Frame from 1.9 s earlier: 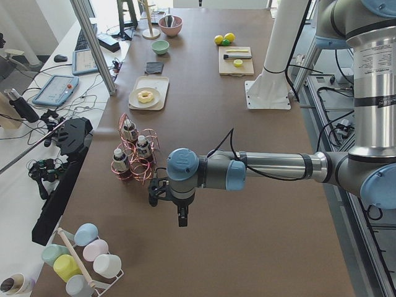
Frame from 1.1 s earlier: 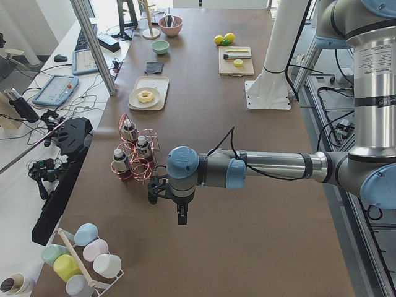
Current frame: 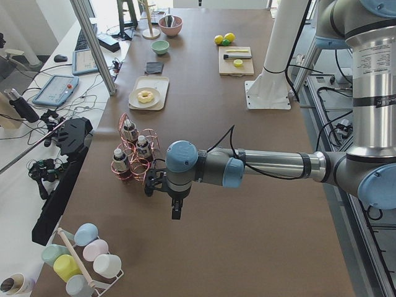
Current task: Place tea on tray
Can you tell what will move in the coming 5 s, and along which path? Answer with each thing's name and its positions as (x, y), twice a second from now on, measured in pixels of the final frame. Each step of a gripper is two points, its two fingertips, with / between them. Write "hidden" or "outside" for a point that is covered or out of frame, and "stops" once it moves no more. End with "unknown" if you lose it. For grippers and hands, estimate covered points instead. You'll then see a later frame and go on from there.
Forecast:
robot's left gripper: (174, 213)/(177, 190) (169, 201)/(176, 179) (146, 173)/(154, 153) (142, 150)/(149, 133) (142, 144)/(147, 129) (145, 146)/(150, 131) (143, 143)/(148, 130) (138, 144)/(143, 132) (135, 147)/(140, 135) stops
robot's right gripper: (200, 11)/(200, 6) (196, 9)/(194, 4) (191, 11)/(188, 6) (191, 13)/(188, 8) stops

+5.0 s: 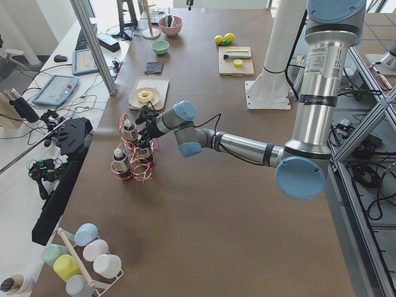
tea bottle with white cap: (144, 151) (143, 145) (141, 139) (146, 121) (157, 105) (171, 91) (184, 80) (191, 80) (192, 81) stops
robot's left gripper: (136, 145)/(139, 136) (136, 142)/(138, 137) (134, 128)/(137, 123) (130, 110)/(134, 105) (148, 89)/(151, 84) (165, 74)/(167, 70) (179, 66)/(180, 63) (186, 68)/(187, 65) (191, 69)/(192, 66) (191, 70)/(194, 64) (191, 68)/(195, 59)
robot's right gripper: (190, 15)/(188, 10) (190, 15)/(188, 10) (190, 15)/(188, 10) (190, 15)/(188, 10) (189, 15)/(187, 10) (183, 24)/(180, 19) (180, 43)/(177, 38) (181, 48)/(178, 42) stops

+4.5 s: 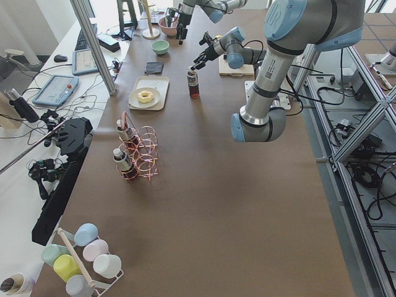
robot's left gripper: (191, 70)/(194, 64) (191, 68)/(195, 59) (185, 76)/(189, 65) (177, 109)/(182, 97) (168, 160)/(178, 146) (164, 180)/(176, 165) stops
robot's right gripper: (181, 48)/(178, 43) (180, 48)/(178, 43) (181, 53)/(179, 49) (187, 60)/(184, 55) (194, 68)/(191, 61) (195, 75)/(192, 66) (194, 75)/(192, 67) (194, 75)/(192, 67) (194, 75)/(191, 67) (192, 74)/(191, 70) (187, 69)/(186, 66)

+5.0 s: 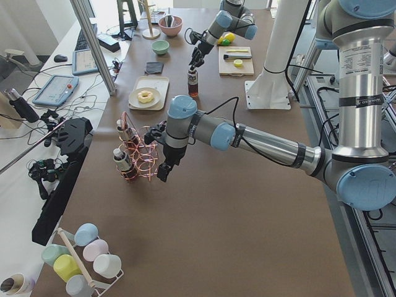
tea bottle with white cap: (193, 82) (177, 76) (160, 70) (151, 70) (147, 72) stops
robot's left gripper: (164, 180)/(176, 165) (168, 184)/(179, 168) (176, 196)/(183, 176) (177, 198)/(183, 177) (174, 196)/(181, 175) (174, 196)/(180, 175) (174, 197)/(181, 176) (181, 210)/(185, 188) (186, 225)/(191, 202) (186, 225)/(191, 202) (189, 229)/(193, 206)
robot's right gripper: (186, 68)/(185, 65) (169, 55)/(168, 52) (153, 57)/(153, 54) (143, 61)/(144, 58) (142, 62)/(142, 59) (142, 62)/(142, 57) (138, 50)/(140, 44) (147, 26)/(150, 21) (175, 18)/(175, 13) (193, 13)/(193, 7) (197, 13)/(197, 7)

